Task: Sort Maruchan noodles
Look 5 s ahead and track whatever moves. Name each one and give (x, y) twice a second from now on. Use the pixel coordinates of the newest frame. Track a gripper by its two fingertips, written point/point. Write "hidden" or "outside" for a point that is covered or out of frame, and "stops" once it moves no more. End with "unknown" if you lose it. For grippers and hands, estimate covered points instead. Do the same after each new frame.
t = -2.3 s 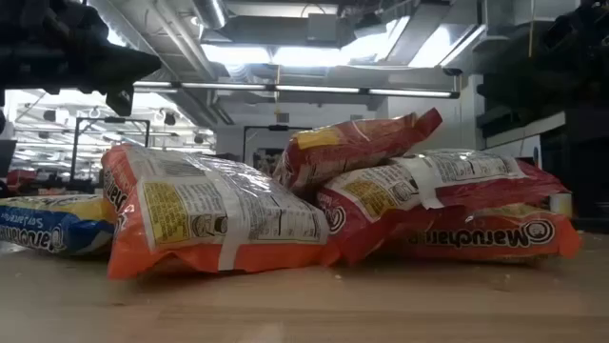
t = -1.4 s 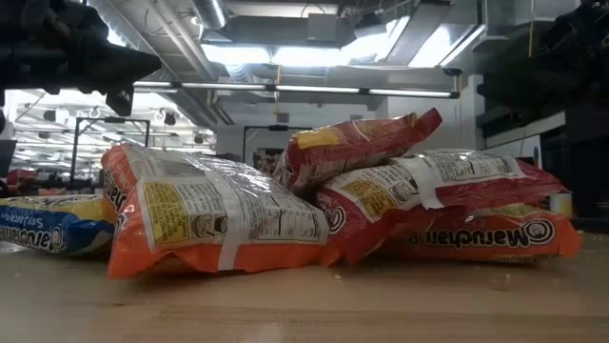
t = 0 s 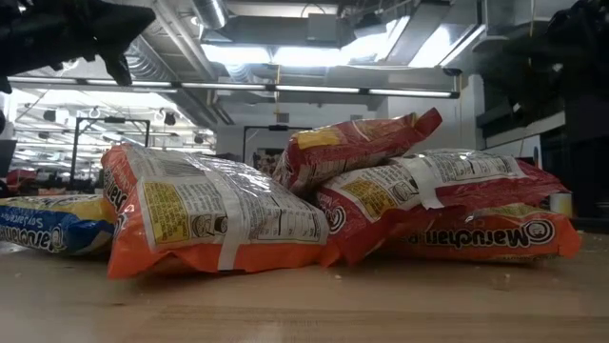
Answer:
orange ramen packet with white nutrition label: (211, 213) (211, 213) (210, 213) (206, 213) (202, 213) (195, 214) (183, 215) (177, 215) stops
red ramen packet with yellow patch: (352, 149) (352, 149) (351, 148) (348, 148) (344, 148) (339, 147) (334, 147) stops
red ramen packet with white nutrition label: (432, 195) (432, 195) (431, 195) (431, 194) (430, 194) (428, 194) (422, 193) stops
blue ramen packet: (50, 224) (50, 224) (48, 224) (46, 224) (42, 224) (37, 224) (28, 224) stops
robot's left gripper: (152, 11)/(151, 10) (150, 8)/(150, 7) (152, 11)/(151, 10) (152, 11)/(151, 10) (156, 25)/(155, 23) (158, 32)/(157, 31) (160, 38)/(160, 36) (160, 38)/(160, 37) (160, 38)/(160, 37) (161, 39)/(160, 38) (164, 51)/(164, 49)
robot's right gripper: (501, 45)/(482, 71) (451, 91)/(444, 112) (471, 210)/(459, 211) (488, 192)/(442, 183) (489, 247)/(439, 232) (451, 232)/(426, 224) (429, 235)/(428, 235) (414, 178)/(414, 178) (396, 139)/(396, 139) (410, 157)/(405, 159) (459, 210)/(440, 210)

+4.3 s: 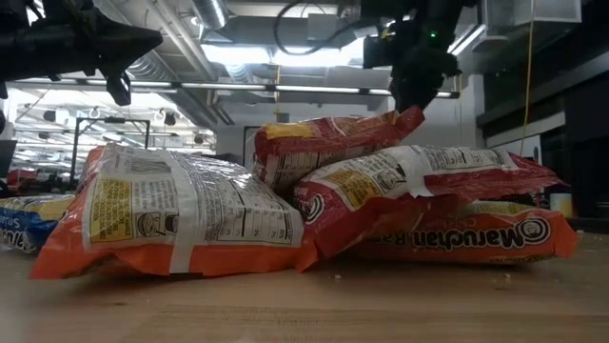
robot's left gripper: (160, 38)/(160, 37) (164, 50)/(164, 49) (165, 51)/(164, 50) (166, 57)/(166, 55) (166, 57)/(166, 56) (166, 58)/(166, 57) (166, 59)/(166, 58) (167, 60)/(167, 59) stops
robot's right gripper: (395, 141)/(395, 141) (456, 191)/(438, 195) (466, 238)/(442, 231) (447, 239)/(439, 235) (434, 228)/(434, 228) (421, 170)/(421, 170) (404, 142)/(404, 142) (414, 127)/(414, 127) (422, 148)/(422, 148) (417, 157)/(417, 157) (430, 157)/(430, 157)

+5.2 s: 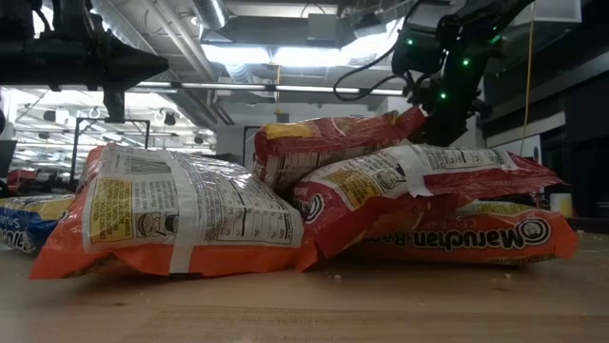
robot's right gripper: (431, 157)/(431, 157) (430, 159)/(430, 159) (411, 177)/(420, 171) (400, 179)/(412, 172) (406, 189)/(416, 181) (405, 197)/(413, 189) (398, 204)/(408, 197) (381, 185)/(389, 178) (398, 195)/(406, 190) (422, 206)/(425, 203) (380, 181)/(385, 176)

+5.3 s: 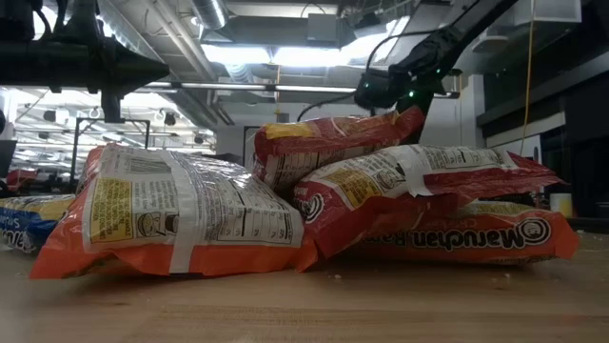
red ramen packet with yellow patch: (334, 150) (334, 150) (334, 150) (334, 150) (334, 150) (331, 149) (332, 150) (334, 150) (342, 166) (350, 181) (350, 191)
red ramen packet with white nutrition label: (418, 191) (418, 191) (418, 191) (418, 191) (418, 191) (418, 191) (419, 187) (419, 189) (428, 209) (433, 216) (433, 216)
robot's right gripper: (385, 200)/(389, 194) (392, 196)/(400, 191) (357, 144)/(361, 154) (361, 130)/(341, 132) (373, 169)/(323, 153) (357, 184)/(304, 164) (348, 199)/(321, 189) (337, 189)/(336, 189) (350, 154)/(350, 154) (359, 154)/(359, 154) (374, 124)/(374, 124)

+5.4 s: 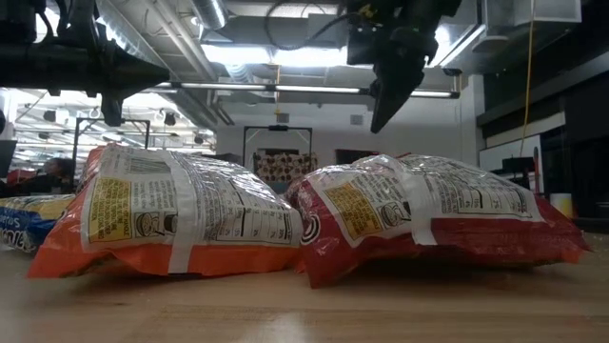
red ramen packet with yellow patch: (351, 198) (351, 198) (351, 198) (351, 198) (353, 194) (357, 181) (364, 161) hidden hidden hidden hidden
robot's right gripper: (374, 129)/(371, 134) (378, 170)/(348, 163) (394, 221)/(347, 200) (376, 221)/(364, 215) (368, 206)/(368, 206) (368, 136)/(368, 136) (377, 103)/(377, 103) (376, 118)/(375, 118) (369, 155)/(370, 154) (364, 175)/(366, 172) (362, 188)/(364, 188)

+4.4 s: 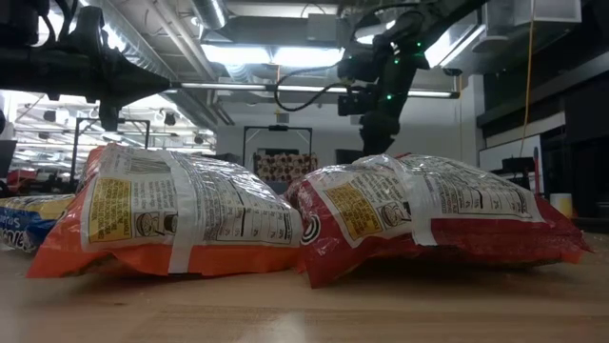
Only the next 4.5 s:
red ramen packet with yellow patch: hidden hidden hidden hidden (364, 182) (379, 160) (411, 157) (442, 160) hidden hidden
robot's right gripper: (362, 174)/(364, 172) (362, 188)/(365, 187) (367, 189)/(367, 189) (371, 184)/(371, 184) (365, 158)/(365, 158) (374, 126)/(374, 126) (407, 126)/(407, 126) (433, 131)/(433, 131) (427, 129)/(427, 129) (422, 136)/(420, 135)

